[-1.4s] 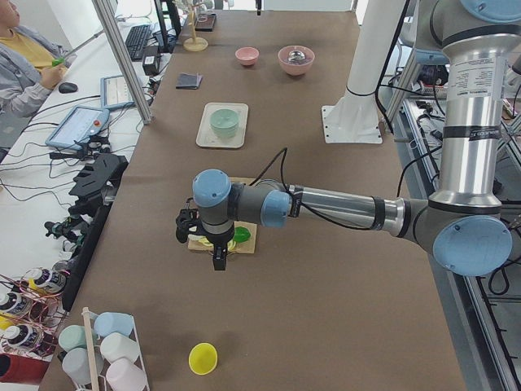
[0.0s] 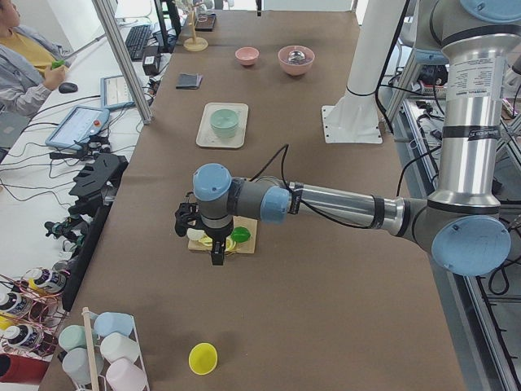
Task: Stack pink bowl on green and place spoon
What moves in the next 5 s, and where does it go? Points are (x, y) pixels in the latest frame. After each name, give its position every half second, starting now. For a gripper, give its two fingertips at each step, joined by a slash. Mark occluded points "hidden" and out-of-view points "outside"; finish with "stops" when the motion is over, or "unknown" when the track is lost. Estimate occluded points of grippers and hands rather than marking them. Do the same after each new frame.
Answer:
small pink bowl: (247, 56) (247, 56) (247, 56) (247, 56) (247, 56) (247, 56) (245, 57) (243, 57) (236, 63) (223, 77) (221, 98)
left gripper: (217, 265)/(217, 261) (217, 263)/(218, 259) (217, 262)/(218, 258) (217, 261)/(218, 257) (216, 259)/(217, 255) (214, 258)/(215, 254) (213, 253)/(214, 249) (212, 246)/(213, 241) (211, 230)/(212, 225) (208, 201)/(209, 196) (203, 200)/(204, 194)
right gripper: (258, 15)/(260, 15) (258, 16)/(259, 16) (257, 17)/(259, 17) (256, 18)/(259, 18) (251, 30)/(253, 29) (245, 43)/(247, 42) (242, 49)/(244, 48) (241, 52)/(242, 50) (236, 58)/(237, 56) (226, 72)/(228, 69) (225, 92)/(227, 90)

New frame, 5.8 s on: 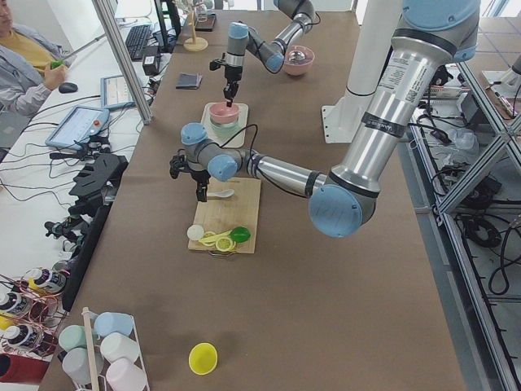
white spoon: (218, 194) (218, 194) (218, 194) (218, 181) (217, 154) (215, 127) (214, 119) stops
left gripper: (201, 202)/(203, 195) (206, 204)/(207, 197) (208, 200)/(209, 195) (210, 184)/(211, 181) (213, 156)/(213, 153) (215, 127)/(216, 124) (212, 133)/(213, 130) (206, 159)/(208, 154) (200, 186)/(202, 181) (188, 228)/(194, 225) (184, 257)/(192, 255)
right gripper: (229, 107)/(230, 104) (229, 107)/(230, 104) (226, 97)/(232, 94) (225, 83)/(233, 79) (228, 65)/(234, 62) (231, 47)/(234, 45) (234, 37)/(236, 36) (237, 32)/(239, 31) (240, 28)/(241, 27) stops

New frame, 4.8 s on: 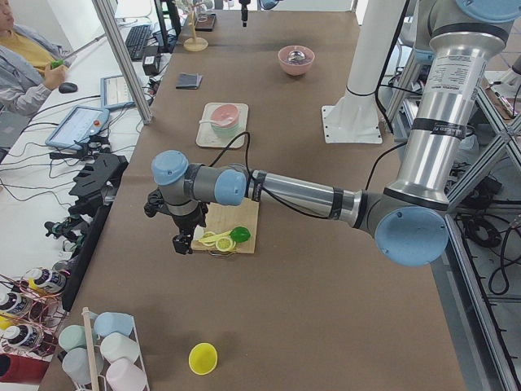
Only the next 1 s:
left gripper: (181, 254)/(189, 253) (189, 262)/(196, 260) (191, 258)/(197, 257)

